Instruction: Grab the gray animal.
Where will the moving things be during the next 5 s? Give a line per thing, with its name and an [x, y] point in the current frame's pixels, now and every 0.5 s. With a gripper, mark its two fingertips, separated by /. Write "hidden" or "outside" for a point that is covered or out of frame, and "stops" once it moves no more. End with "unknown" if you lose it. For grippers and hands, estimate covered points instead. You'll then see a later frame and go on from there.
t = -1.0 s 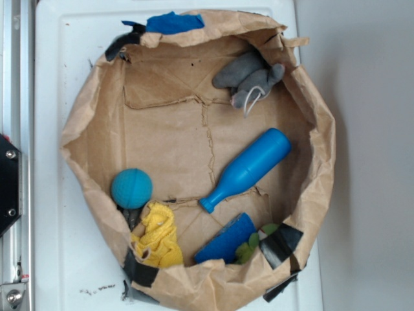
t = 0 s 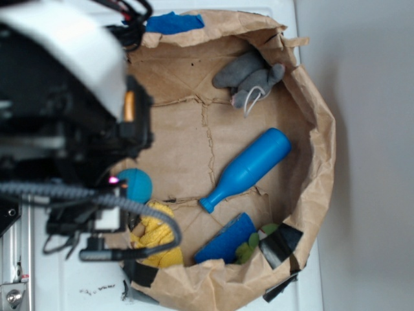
robot's right gripper: [124, 105]/[124, 197] [200, 114]/[206, 189] [209, 107]/[236, 170] [209, 96]/[241, 156] [213, 95]/[247, 153] [216, 96]/[254, 146] [219, 76]/[263, 115] [215, 79]/[259, 117] [203, 107]/[247, 147] [207, 94]/[250, 132] [218, 87]/[263, 124]

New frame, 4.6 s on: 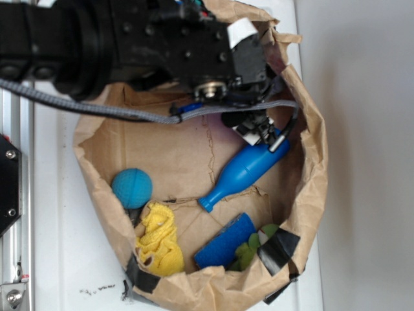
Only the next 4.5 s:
gray plush mouse: [251, 84] [251, 84] [251, 84] hidden hidden hidden hidden [226, 94] [200, 93] [200, 102]
blue plastic bottle: [250, 167] [250, 167] [251, 167] [248, 169] [243, 173] [241, 174] [241, 174] [233, 177] stops
robot's right gripper: [209, 91]/[253, 128] [220, 87]/[264, 124] [230, 84]/[274, 122] [243, 92]/[284, 129] [249, 95]/[285, 126] [256, 102]/[276, 119] [253, 105]/[270, 121] [217, 99]/[232, 120] [187, 109]/[198, 136] [197, 123]/[200, 154]

